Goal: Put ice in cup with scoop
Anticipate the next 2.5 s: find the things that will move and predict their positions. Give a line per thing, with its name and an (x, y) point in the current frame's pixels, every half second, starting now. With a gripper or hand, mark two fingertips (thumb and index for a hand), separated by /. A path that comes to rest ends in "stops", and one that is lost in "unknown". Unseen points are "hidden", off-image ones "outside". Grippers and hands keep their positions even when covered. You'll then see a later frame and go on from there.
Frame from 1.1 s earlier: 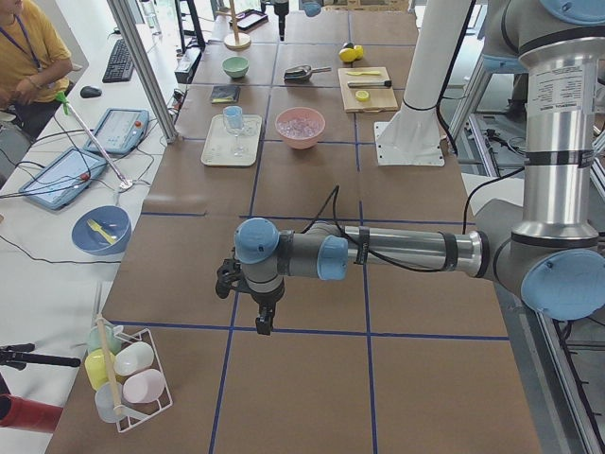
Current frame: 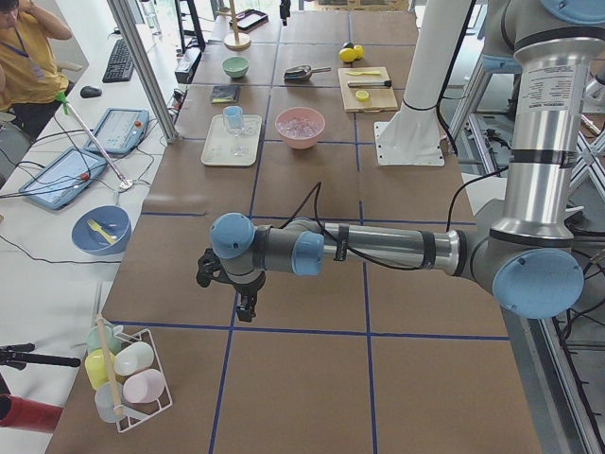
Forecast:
hand on the left: outside outside (57, 44)/(56, 36) (70, 54)/(76, 54) (76, 57)/(86, 62) (76, 56)/(86, 61)
hand on the right: (18, 8)/(12, 2) (37, 25)/(32, 17) (56, 43)/(52, 33) (70, 53)/(68, 54) (74, 55)/(71, 62) (73, 54)/(69, 61)
robot's left gripper: (252, 314)/(260, 282) (253, 315)/(260, 283) (248, 313)/(256, 280) (243, 310)/(251, 277) (240, 308)/(248, 276) (238, 306)/(247, 274)
robot's right gripper: (288, 26)/(291, 18) (298, 25)/(299, 17) (299, 20)/(301, 12) stops

